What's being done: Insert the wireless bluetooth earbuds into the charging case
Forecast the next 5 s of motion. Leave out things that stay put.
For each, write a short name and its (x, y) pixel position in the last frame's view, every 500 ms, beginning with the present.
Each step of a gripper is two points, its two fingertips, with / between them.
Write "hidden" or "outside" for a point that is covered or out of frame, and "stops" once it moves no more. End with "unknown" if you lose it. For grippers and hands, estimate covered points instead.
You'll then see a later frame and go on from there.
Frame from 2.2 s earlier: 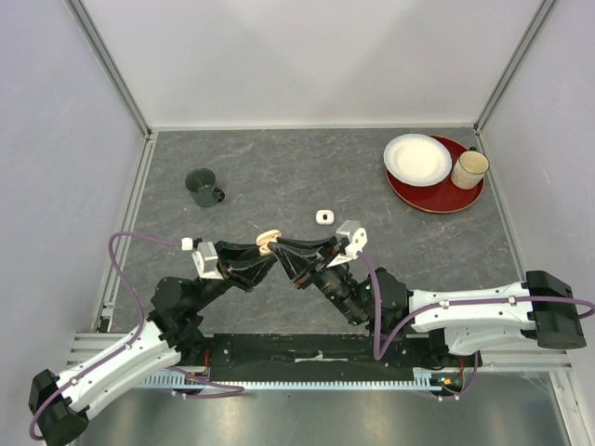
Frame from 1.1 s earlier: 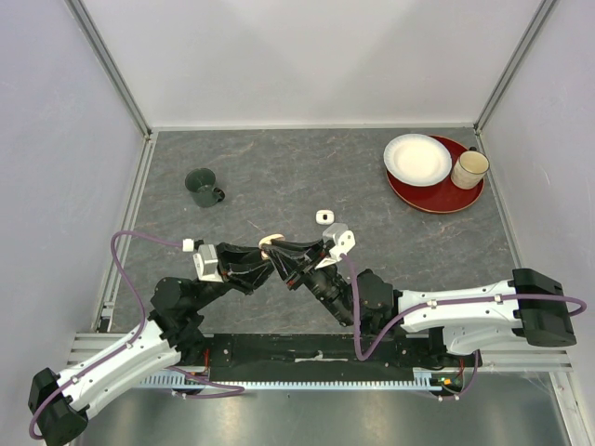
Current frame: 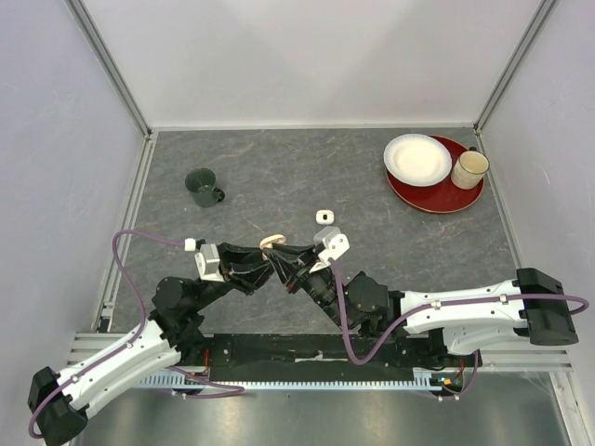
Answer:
robot's right gripper: (267, 246)/(270, 244) (267, 246)/(270, 244) (267, 247)/(270, 245) (269, 247)/(272, 245) (269, 247)/(275, 244) (272, 245)/(279, 240) (269, 242)/(275, 239) (268, 241)/(272, 239) (264, 244)/(268, 242) (260, 249)/(270, 241) (273, 235)/(301, 217)

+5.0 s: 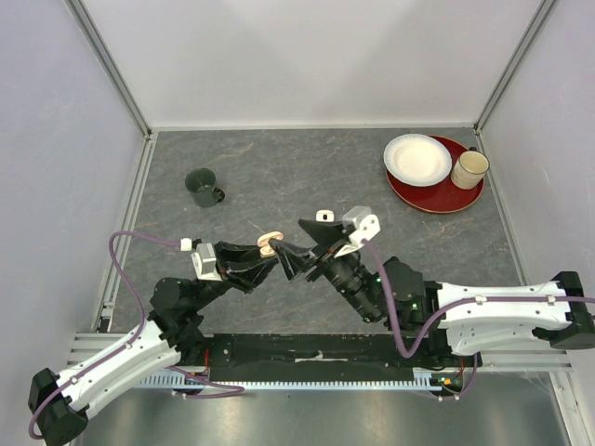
beige earbud charging case: (271, 244) (273, 247) (274, 249) (279, 251) (283, 252) (287, 254) (301, 249) (315, 243) (332, 252) (333, 256) (332, 258)
robot's left gripper: (280, 246)/(283, 253) (281, 248)/(284, 256) (282, 250)/(285, 258) (286, 253)/(289, 261) (292, 253)/(295, 260) (293, 251)/(296, 259) (296, 241)/(299, 248) (317, 247)/(321, 250) (334, 257)/(339, 257) stops
robot's right gripper: (270, 238)/(296, 220) (288, 205)/(321, 196) (287, 196)/(312, 194) (280, 213)/(304, 212) (280, 226)/(302, 221) (284, 236)/(306, 230) (307, 221)/(334, 220) (340, 210)/(370, 218) (351, 214)/(381, 224) stops

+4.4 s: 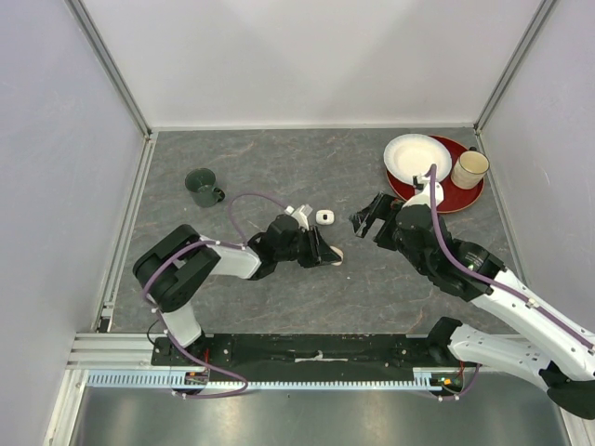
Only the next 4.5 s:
robot's left gripper: (336, 260)/(341, 258) (334, 261)/(339, 259) (332, 261)/(337, 258) (325, 261)/(333, 256) (300, 258)/(310, 254) (266, 247)/(291, 247) (245, 237)/(274, 237) (212, 217)/(237, 208) (207, 218)/(232, 208) (208, 223)/(233, 213)
robot's right gripper: (353, 216)/(382, 225) (353, 218)/(382, 227) (352, 220)/(382, 228) (350, 221)/(379, 230) (347, 223)/(377, 231) (349, 223)/(378, 229) (378, 207)/(405, 217) (404, 206)/(435, 213) (416, 209)/(448, 216) (412, 215)/(443, 220)

